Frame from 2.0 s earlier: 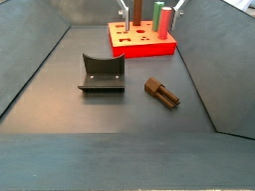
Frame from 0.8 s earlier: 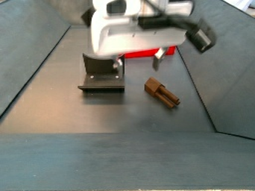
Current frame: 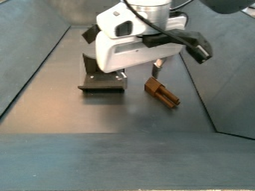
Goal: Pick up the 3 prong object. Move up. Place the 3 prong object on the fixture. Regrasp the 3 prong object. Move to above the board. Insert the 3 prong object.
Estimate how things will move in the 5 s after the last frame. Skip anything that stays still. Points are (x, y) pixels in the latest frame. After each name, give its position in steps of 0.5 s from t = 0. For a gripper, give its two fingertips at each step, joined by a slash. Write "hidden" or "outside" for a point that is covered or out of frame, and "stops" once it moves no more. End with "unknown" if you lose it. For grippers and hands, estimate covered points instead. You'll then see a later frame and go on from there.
brown three-prong peg: (161, 93) (161, 93) (161, 95) (160, 94) (160, 93) (161, 80) (163, 66) (163, 45) (163, 25) (141, 23) (124, 22)
gripper: (126, 86)/(152, 78) (136, 93)/(158, 83) (142, 92)/(152, 88) (141, 89)/(151, 85) (141, 90)/(151, 85) (141, 79)/(151, 75) (142, 64)/(153, 61) (143, 45)/(156, 42) (139, 26)/(153, 25) (125, 23)/(142, 23) (112, 23)/(129, 23)

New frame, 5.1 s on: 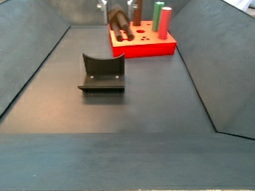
brown three-prong peg: (120, 22) (104, 26) (105, 28) (106, 31) (106, 61) (105, 67) stops
gripper: (109, 22)/(126, 22) (95, 19)/(110, 20) (94, 17)/(110, 18) (95, 20)/(110, 20) (97, 47)/(110, 46) (96, 52)/(109, 51) (88, 52)/(117, 51) (83, 32)/(115, 31) (80, 12)/(114, 11) (84, 5)/(117, 2) (83, 7)/(116, 4)

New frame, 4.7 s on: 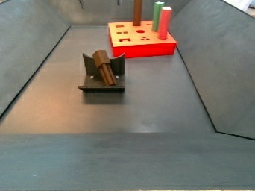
brown three-prong peg: (104, 67) (104, 67) (104, 67) (104, 67) (104, 67) (104, 67) (104, 67) (104, 67) (104, 67) (104, 67) (105, 60)
gripper: (84, 6)/(116, 3) (84, 8)/(117, 4) (83, 9)/(117, 5) (84, 7)/(119, 5) (83, 5)/(119, 4) (83, 5)/(119, 2) (87, 21)/(121, 17) (90, 44)/(121, 41) (91, 61)/(120, 58) (91, 65)/(119, 63) (99, 59)/(112, 58)

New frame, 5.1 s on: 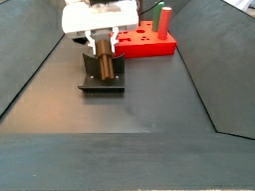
brown three-prong peg: (105, 59) (107, 41) (107, 20) hidden hidden hidden hidden hidden hidden (143, 6) (144, 14)
gripper: (99, 57)/(113, 55) (100, 39)/(115, 36) (99, 17)/(116, 14) outside outside outside outside outside outside outside (138, 8)/(146, 10)

